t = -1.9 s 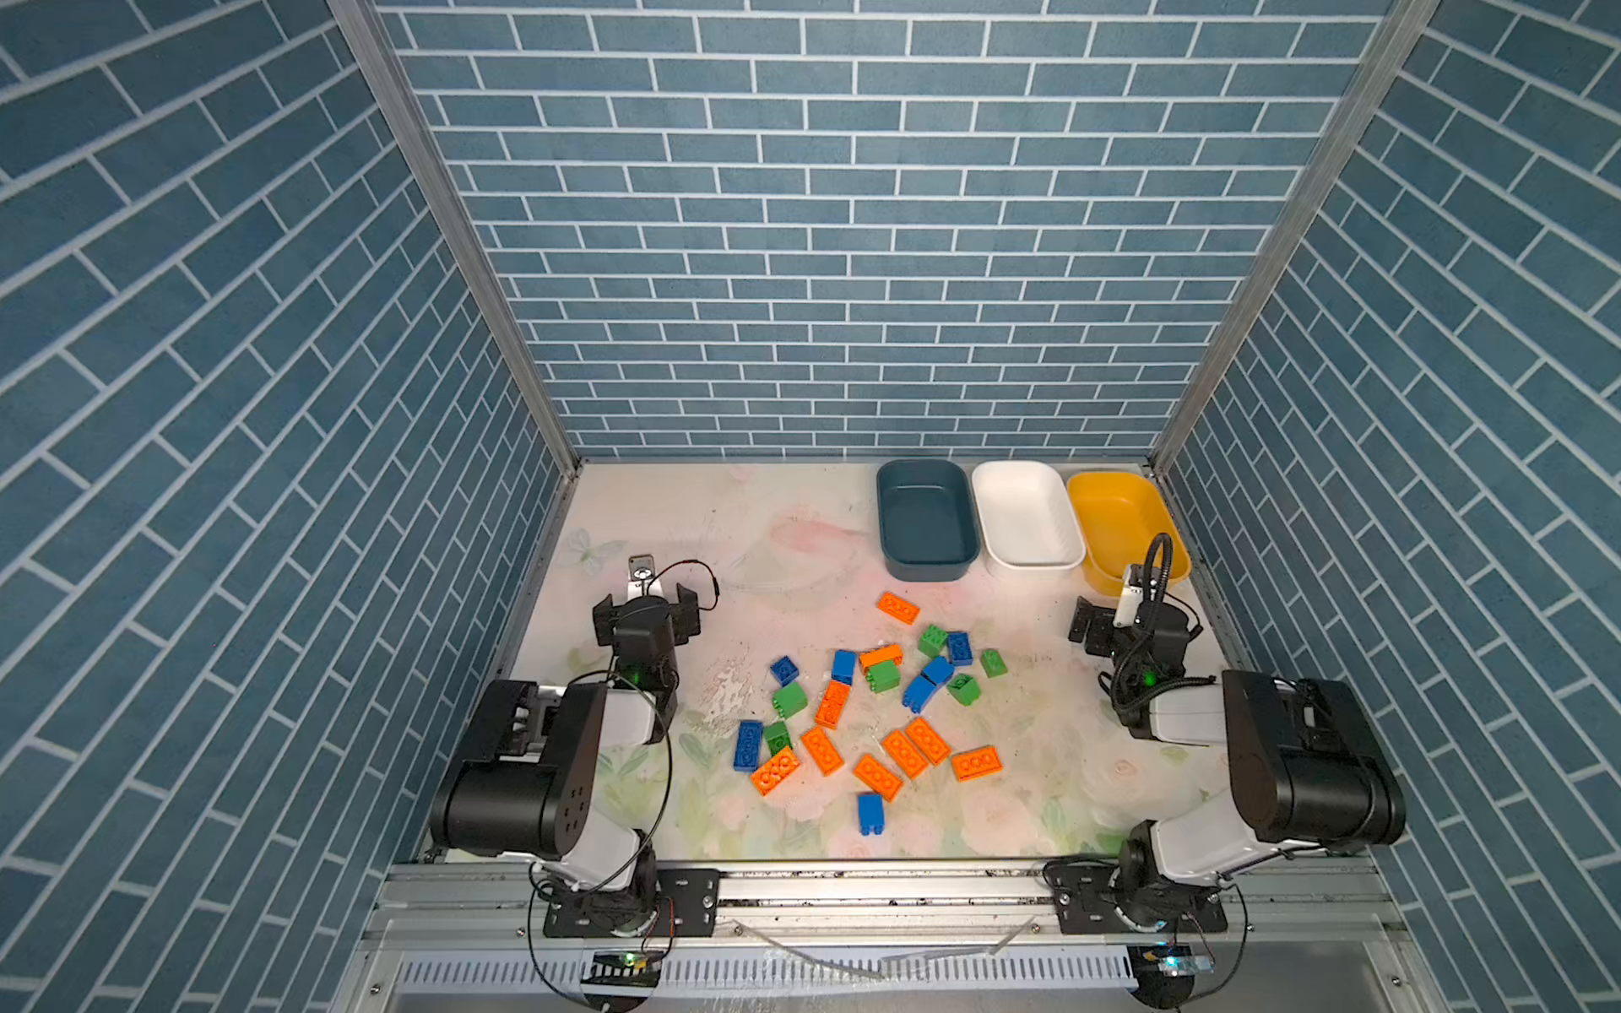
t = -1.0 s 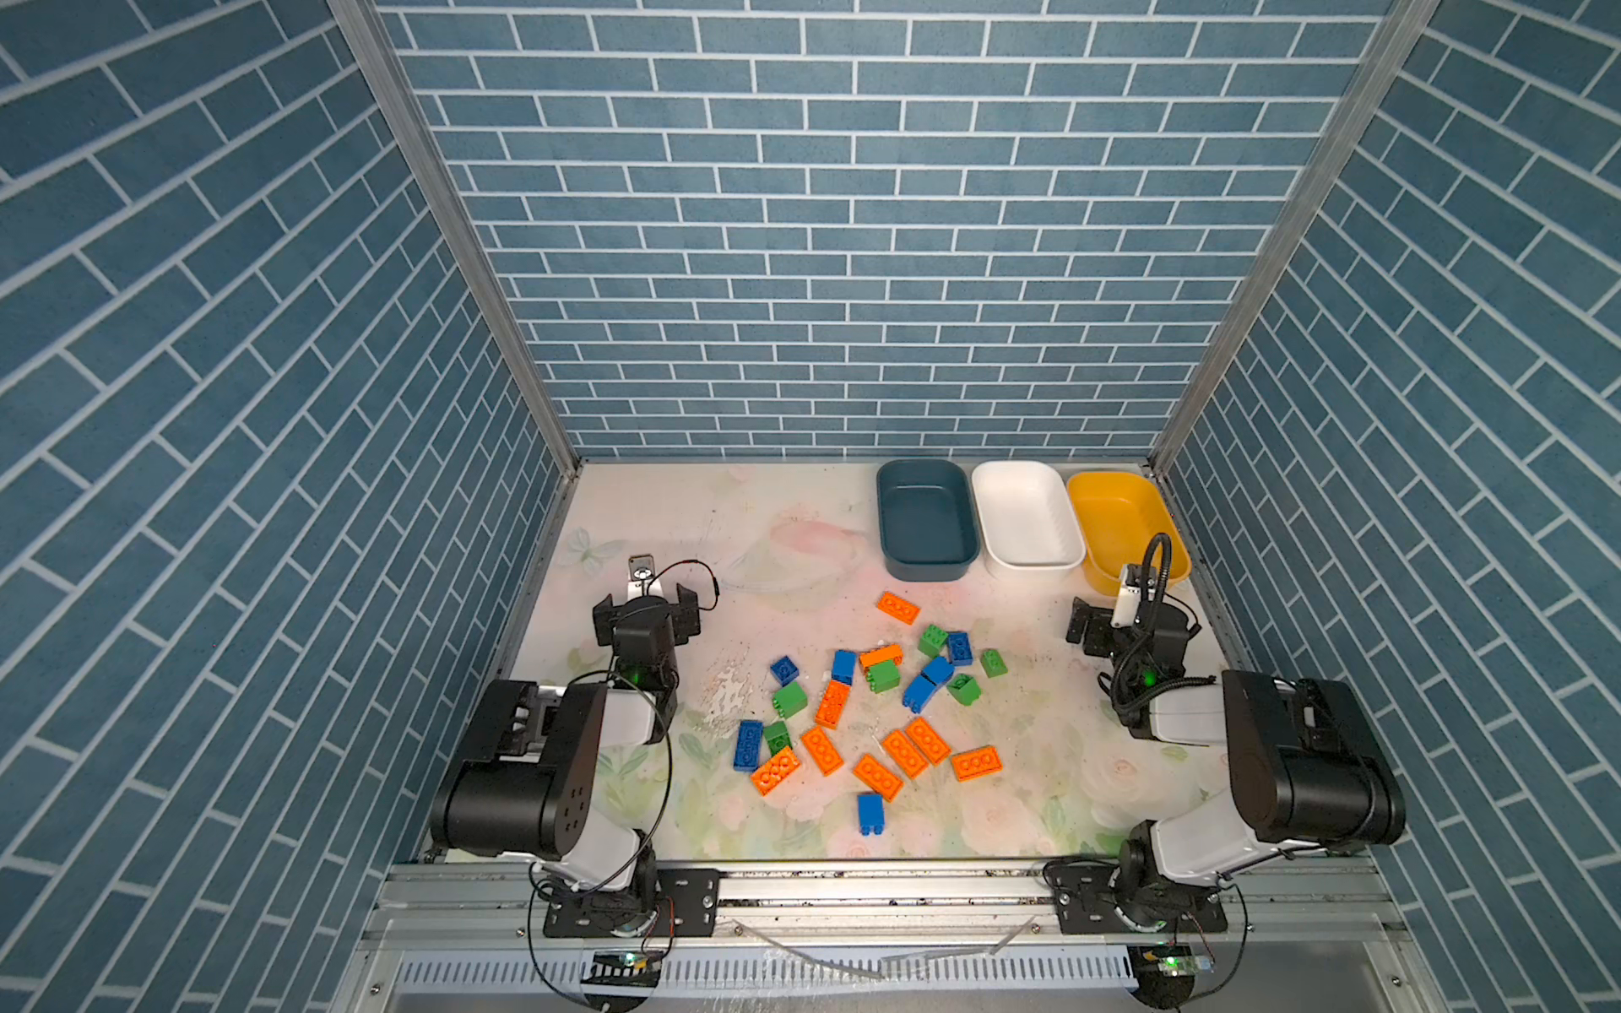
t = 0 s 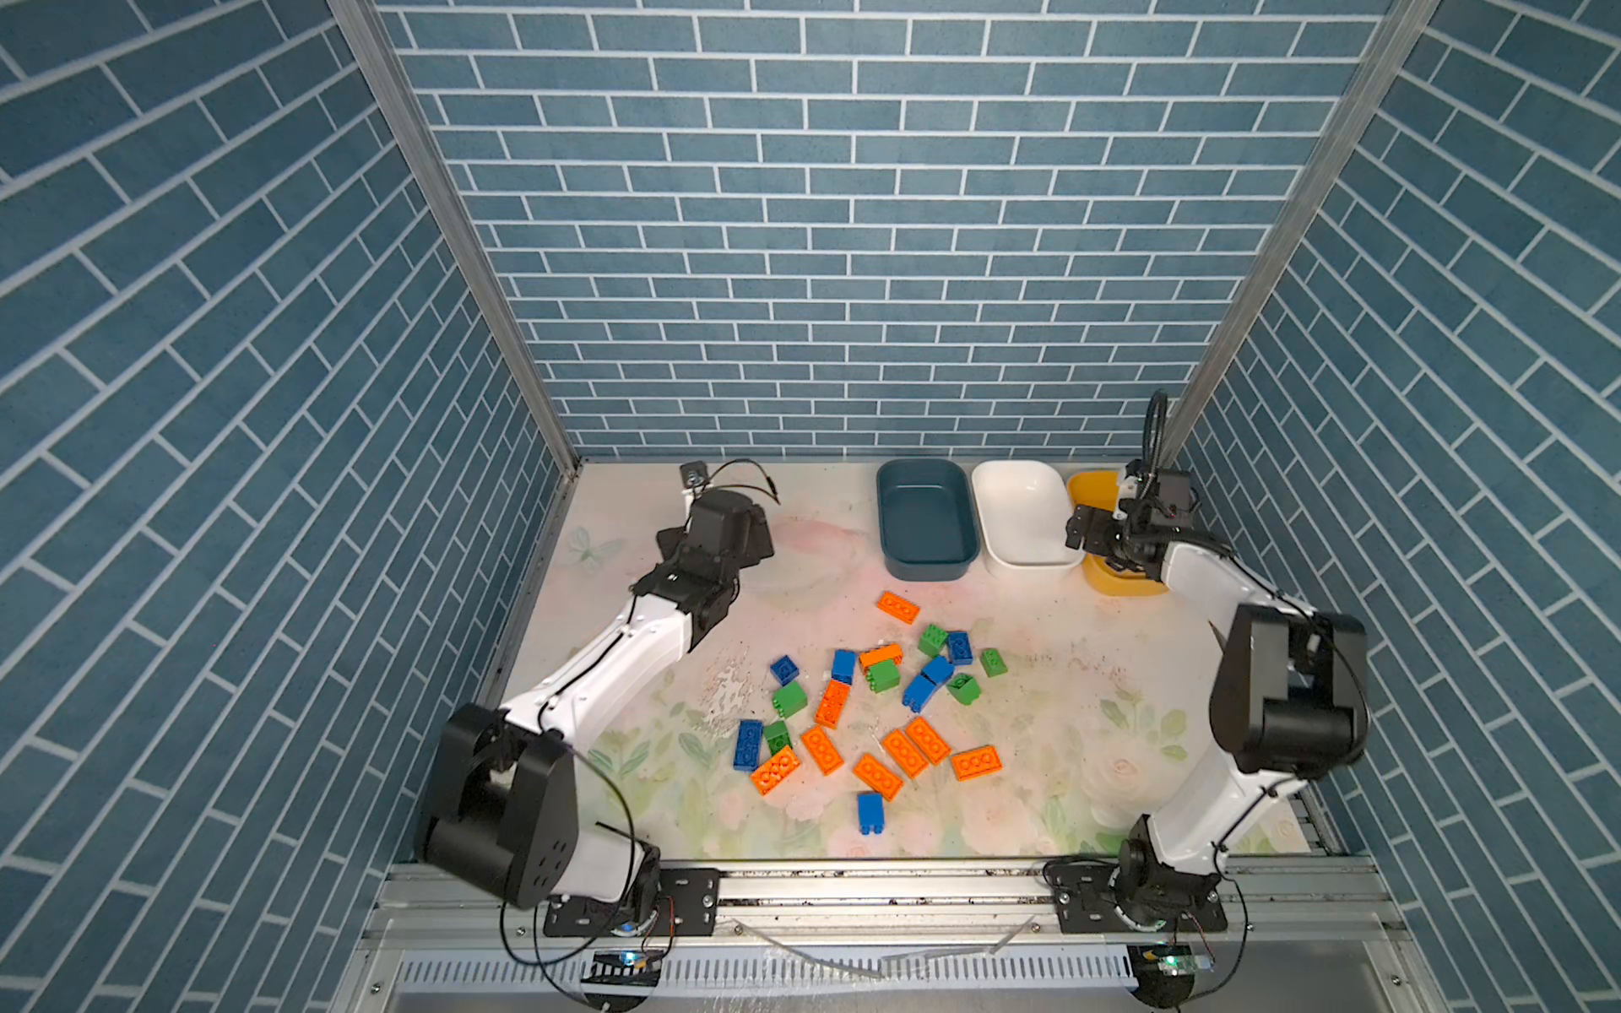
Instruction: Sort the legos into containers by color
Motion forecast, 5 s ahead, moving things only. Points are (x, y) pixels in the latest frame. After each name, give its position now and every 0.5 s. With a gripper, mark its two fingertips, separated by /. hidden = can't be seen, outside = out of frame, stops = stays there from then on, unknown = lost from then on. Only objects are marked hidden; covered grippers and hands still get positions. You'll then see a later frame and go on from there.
dark teal container: (927, 519) (926, 519) (908, 519) (854, 521) (809, 529) (795, 534) stops
white container: (1026, 514) (1023, 514) (1002, 516) (949, 523) (905, 529) stops
yellow container: (1124, 529) (1121, 529) (1099, 531) (1048, 541) (1006, 547) stops
robot's left gripper: (686, 532)/(750, 517) (827, 547)/(883, 544) (841, 525)/(895, 522) (778, 558)/(833, 555) (754, 568)/(810, 566) (747, 574)/(804, 572) (751, 572)/(812, 569) (780, 599)/(842, 595) (792, 602)/(854, 600) (814, 605)/(875, 609) (865, 641)/(920, 663)
robot's right gripper: (1067, 525)/(1122, 539) (1052, 524)/(1081, 530) (1026, 530)/(1046, 532) (975, 542)/(995, 542) (933, 552)/(954, 550) (926, 556)/(957, 553) (946, 587)/(1002, 584) (974, 665)/(1015, 664) (980, 671)/(1005, 667) (985, 644)/(1003, 640) (982, 569)/(1001, 569)

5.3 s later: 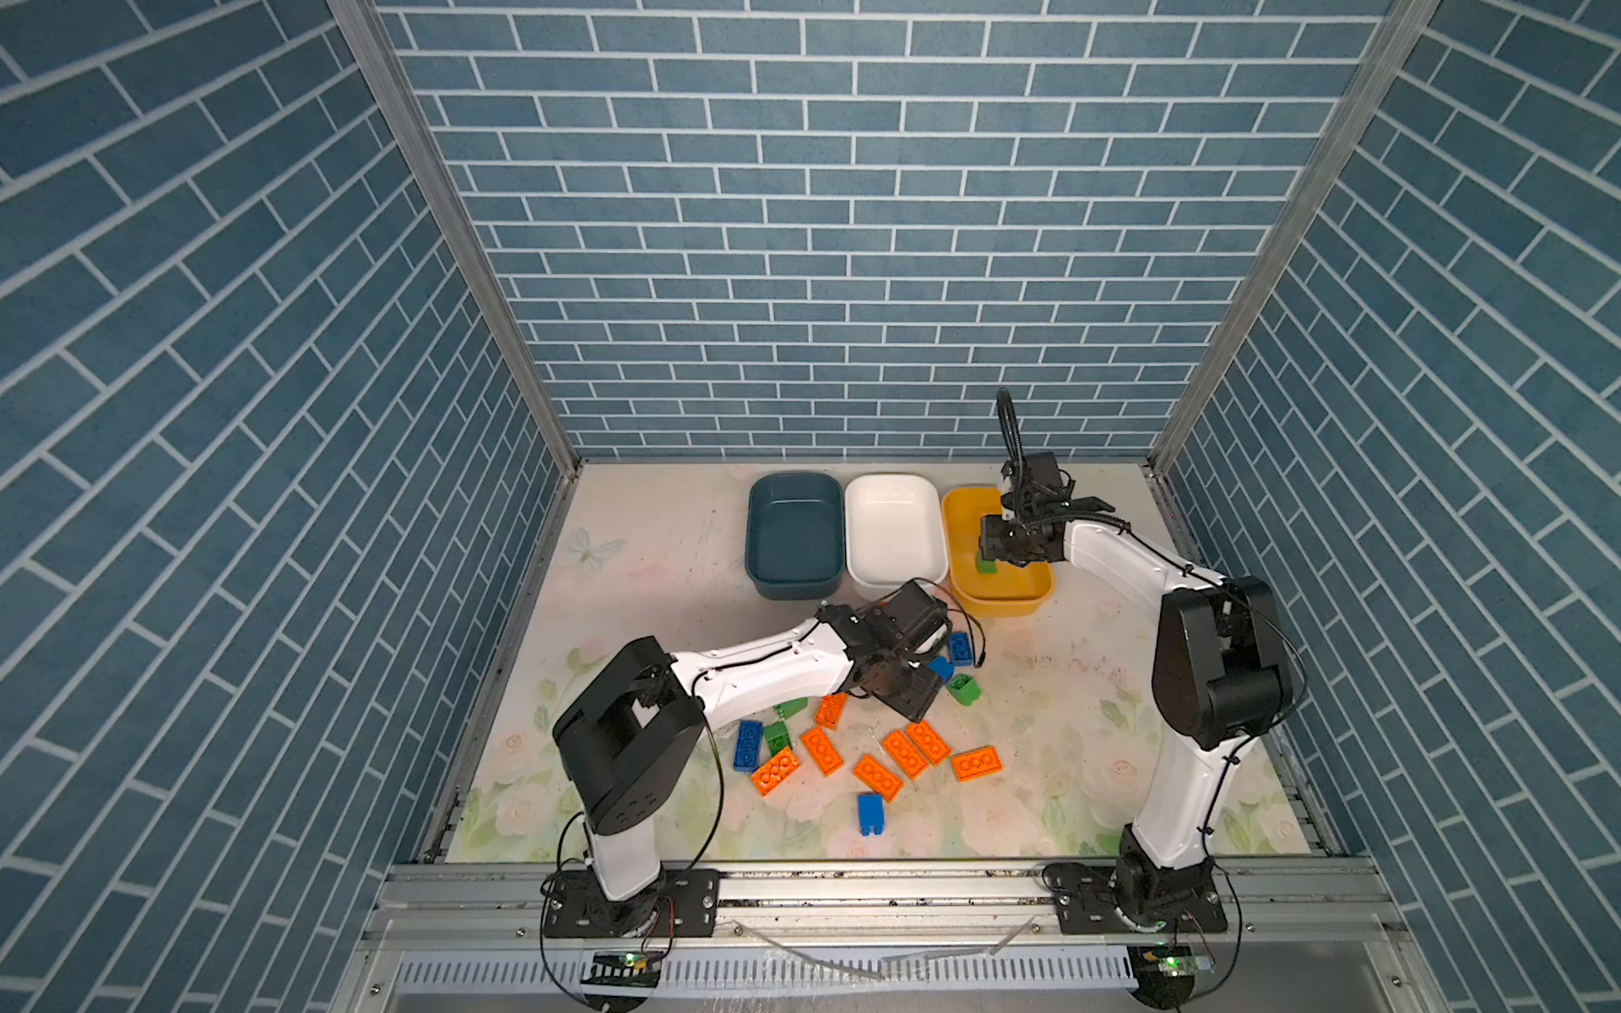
robot's left gripper: (894, 679)/(930, 702) (909, 685)/(934, 702) (913, 690)/(930, 703) (913, 641)/(932, 652) (884, 544)/(904, 547) (882, 526)/(921, 533) (868, 579)/(929, 591) (867, 604)/(922, 611) (873, 608)/(920, 615) (870, 618)/(908, 624) (854, 581)/(897, 585)
robot's right gripper: (979, 543)/(1009, 543) (981, 538)/(1040, 545) (1029, 560)/(1094, 573) (1036, 561)/(1102, 574) (1039, 568)/(1103, 582) (1040, 573)/(1102, 587) (1032, 575)/(1092, 588) (1029, 575)/(1089, 588) (1030, 575)/(1089, 587) (1023, 576)/(1082, 587) (1013, 578)/(1072, 588)

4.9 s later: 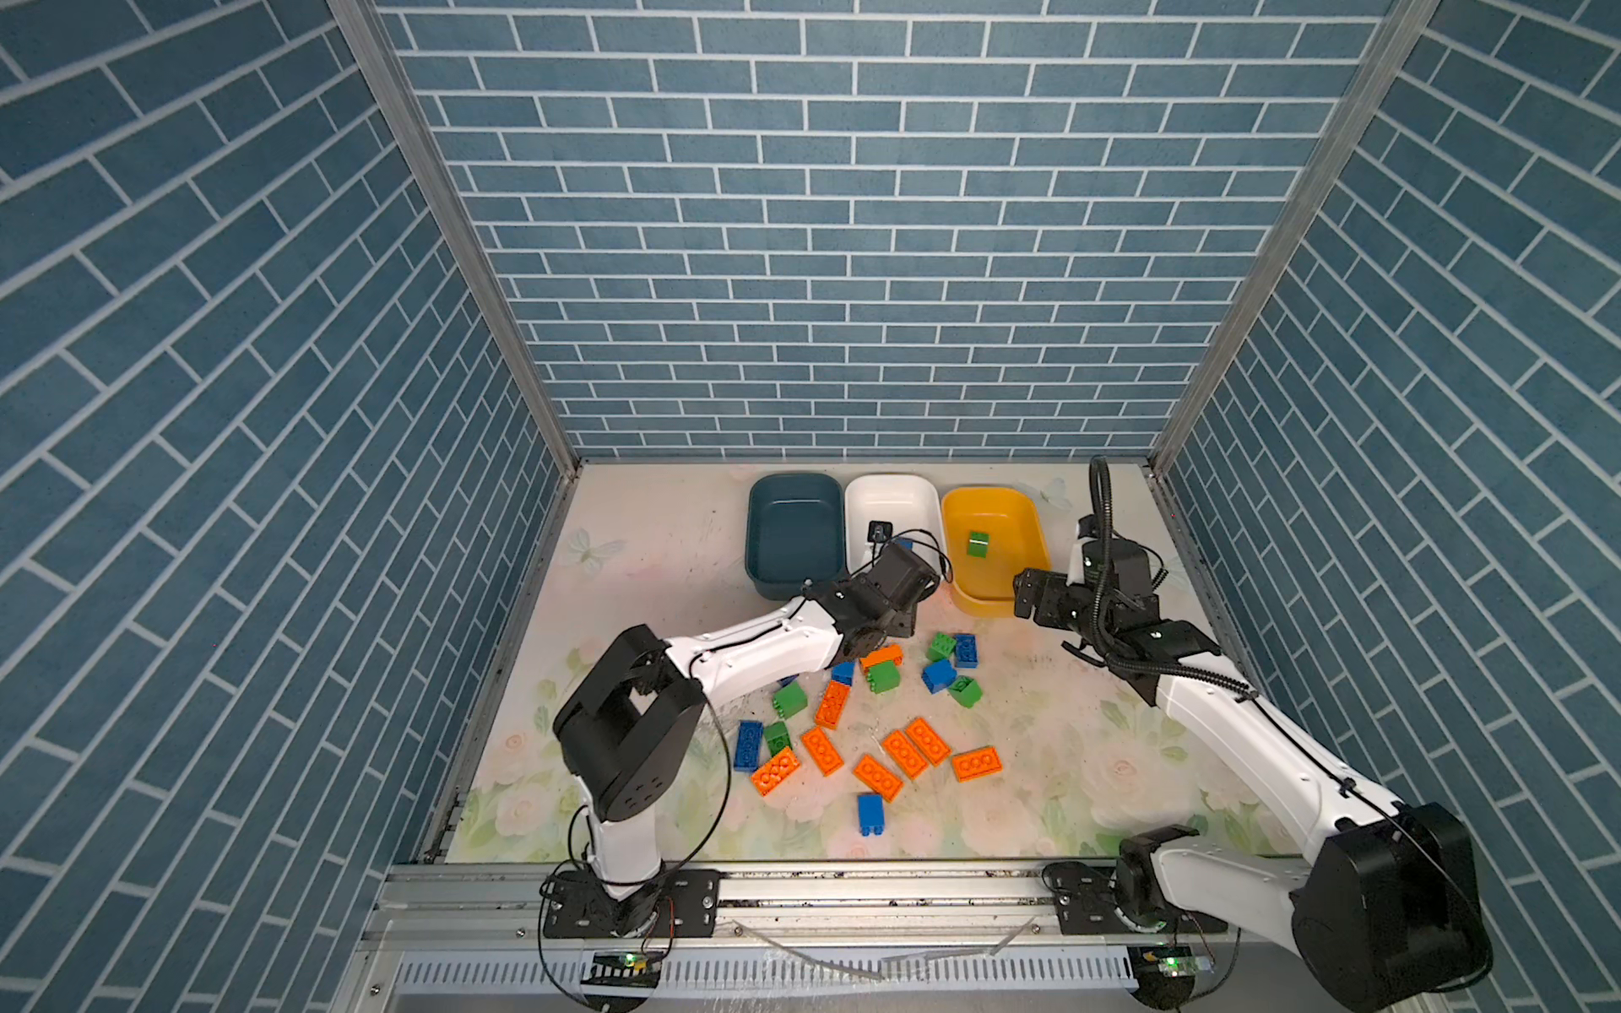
green lego brick: (940, 646) (940, 646) (940, 646) (940, 646) hidden hidden hidden (999, 565) stops
robot's left gripper: (860, 594)/(902, 598) (802, 548)/(843, 548) (785, 524)/(830, 522) (767, 538)/(827, 533) (753, 560)/(814, 554) (757, 564)/(818, 556) (776, 566)/(837, 567) (799, 580)/(860, 590) (836, 598)/(890, 623) (841, 610)/(892, 644) (860, 631)/(901, 664)
robot's right gripper: (1015, 579)/(1074, 590) (1005, 574)/(1062, 580) (948, 626)/(992, 613) (924, 647)/(957, 624) (925, 656)/(947, 635) (932, 659)/(945, 646) (940, 604)/(955, 590) (993, 562)/(1012, 560) (984, 553)/(1013, 553) (993, 537)/(1050, 547) (1043, 563)/(1101, 586)

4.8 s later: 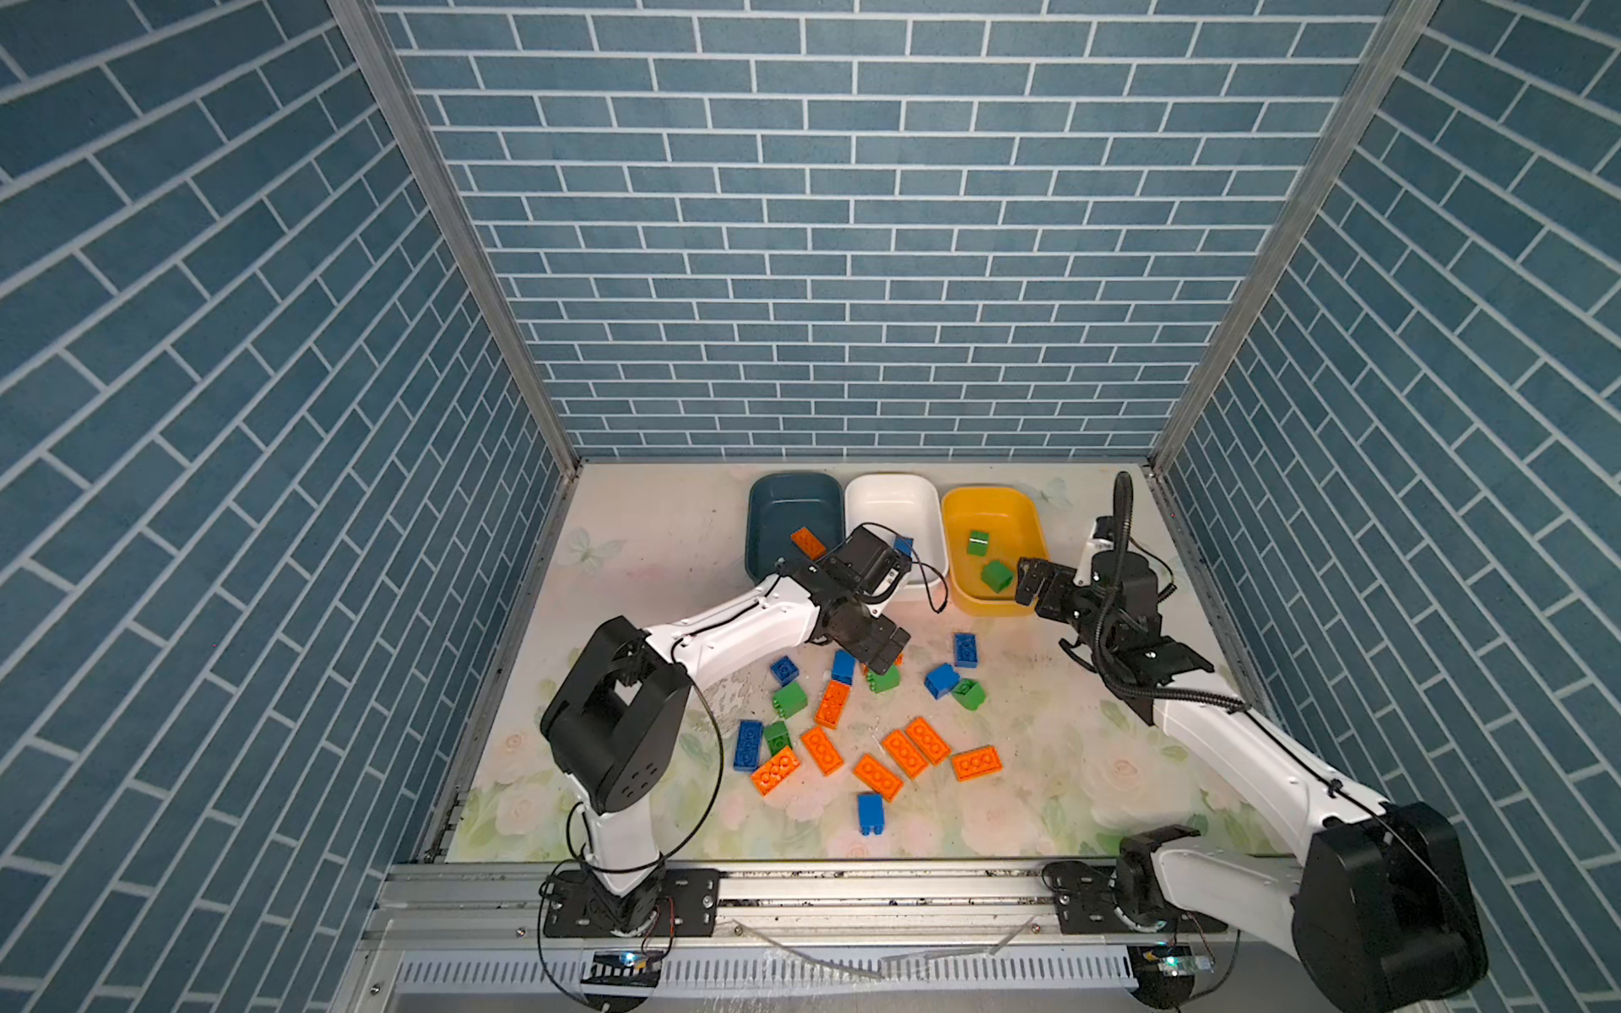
orange lego brick: (879, 656) (879, 656) (879, 656) (880, 657) (876, 651) (838, 595) hidden (778, 560) (778, 560) (778, 560) hidden
robot's left gripper: (850, 620)/(896, 655) (873, 637)/(905, 667) (882, 643)/(905, 665) (888, 652)/(898, 662) (887, 646)/(897, 656) (848, 572)/(861, 578) (802, 531)/(816, 532) (784, 522)/(834, 520) (777, 525)/(836, 519) (758, 536)/(819, 529) (749, 542)/(810, 534)
robot's right gripper: (1022, 561)/(1081, 578) (1049, 556)/(1107, 579) (1041, 559)/(1099, 581) (1020, 564)/(1076, 579) (1006, 568)/(1060, 578) (958, 574)/(1009, 572) (954, 575)/(1007, 569) (954, 585)/(1008, 578) (939, 607)/(991, 596) (909, 656)/(958, 643) (915, 679)/(953, 663)

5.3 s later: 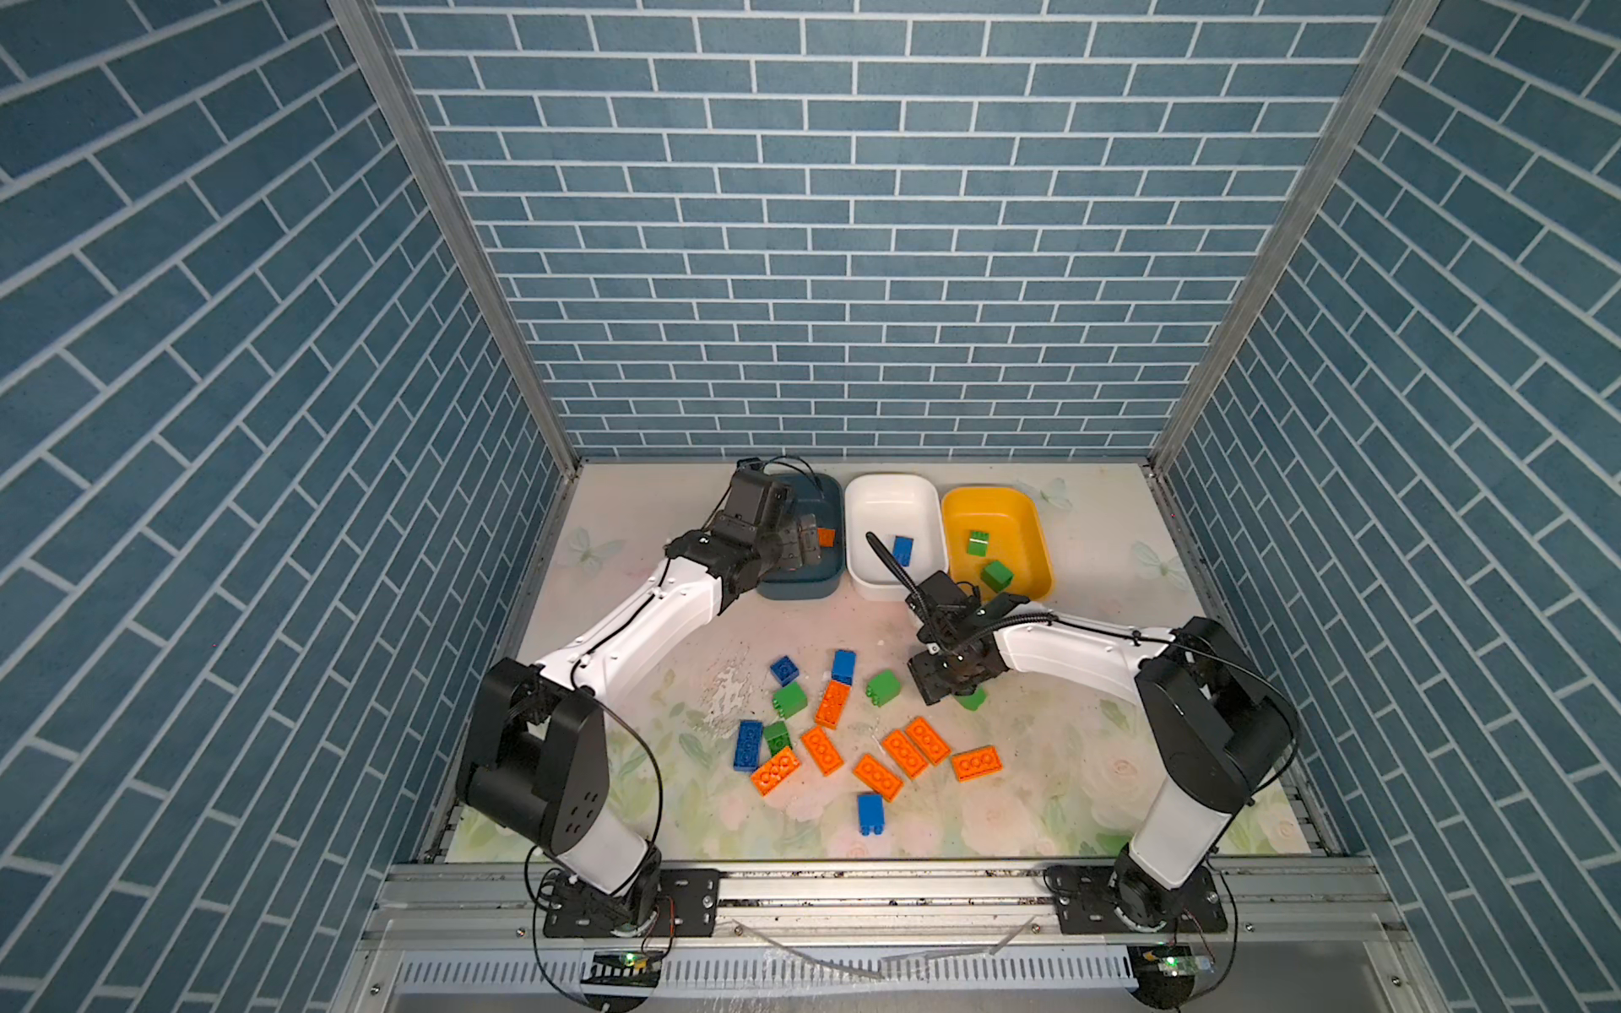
orange lego brick: (927, 739) (927, 739) (927, 739) (927, 739) (927, 739) (927, 739) (927, 739) (927, 739) (915, 725) (897, 708) (884, 696)
robot's left gripper: (748, 542)/(809, 533) (746, 550)/(806, 541) (738, 556)/(798, 544) (747, 588)/(806, 578) (753, 598)/(814, 589) (777, 603)/(838, 599) (776, 608)/(837, 603) (776, 607)/(836, 602) (776, 605)/(837, 599) (737, 609)/(798, 594) (713, 634)/(776, 619)
robot's right gripper: (920, 689)/(956, 673) (923, 684)/(947, 672) (903, 620)/(927, 609) (904, 574)/(928, 569) (883, 556)/(927, 546) (931, 660)/(984, 651) (949, 770)/(1007, 757) (954, 779)/(1004, 762) (936, 769)/(974, 752) (865, 708)/(899, 686) (808, 589)/(842, 572)

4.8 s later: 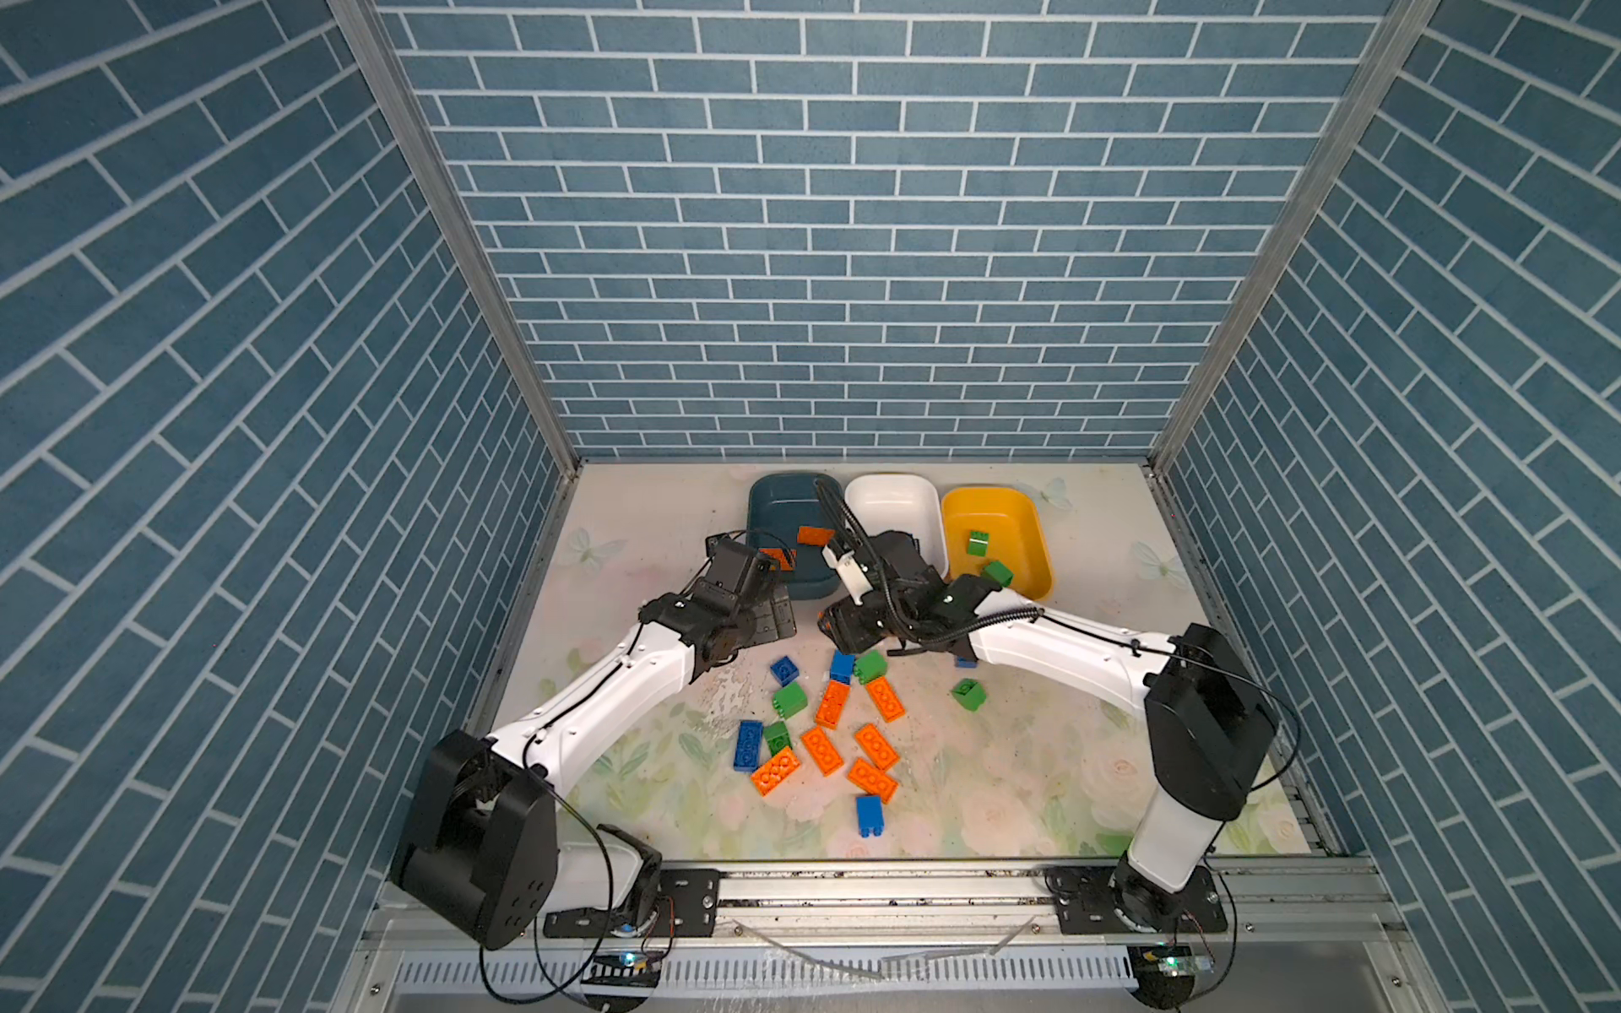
blue lego brick: (783, 671) (783, 671) (783, 671) hidden hidden hidden hidden hidden hidden (869, 567) hidden
robot's left gripper: (719, 626)/(782, 611) (700, 648)/(764, 632) (710, 655)/(774, 642) (737, 668)/(794, 655) (766, 675)/(803, 665) (780, 671)/(803, 664) (815, 605)/(835, 601) (867, 554)/(886, 552) (874, 533)/(911, 530) (867, 542)/(924, 538) (846, 568)/(904, 563)
robot's right gripper: (821, 623)/(855, 604) (779, 542)/(812, 527) (801, 560)/(847, 538) (866, 602)/(923, 585) (866, 589)/(922, 574) (894, 609)/(953, 596) (933, 663)/(989, 653) (937, 704)/(982, 692) (945, 707)/(976, 699) stops

